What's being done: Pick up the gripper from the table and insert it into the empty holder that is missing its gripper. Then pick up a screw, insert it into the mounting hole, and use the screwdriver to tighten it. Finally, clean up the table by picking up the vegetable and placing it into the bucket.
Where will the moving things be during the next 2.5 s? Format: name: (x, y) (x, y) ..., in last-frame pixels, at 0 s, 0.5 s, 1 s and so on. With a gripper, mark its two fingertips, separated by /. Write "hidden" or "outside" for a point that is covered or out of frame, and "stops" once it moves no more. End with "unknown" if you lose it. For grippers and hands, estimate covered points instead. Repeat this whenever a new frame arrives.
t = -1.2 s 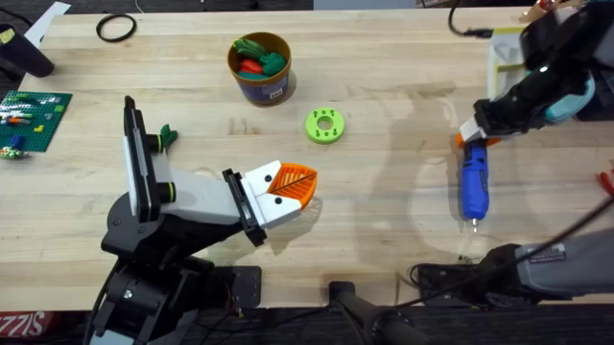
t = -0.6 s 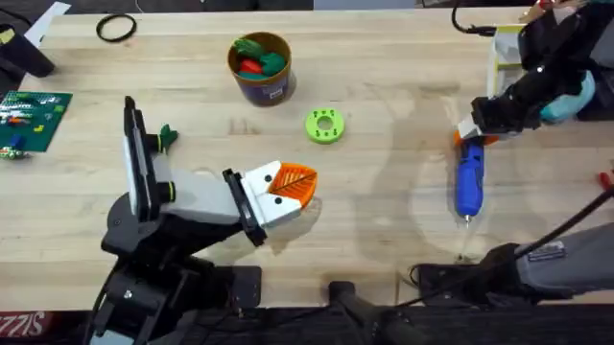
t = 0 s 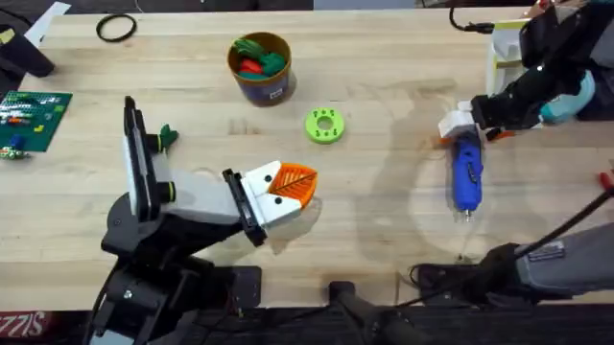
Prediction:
robot's right gripper: (448, 140)/(488, 138) (448, 154)/(490, 157) (448, 142)/(495, 146) (444, 152)/(491, 158) (443, 151)/(487, 159) (462, 156)/(466, 156)

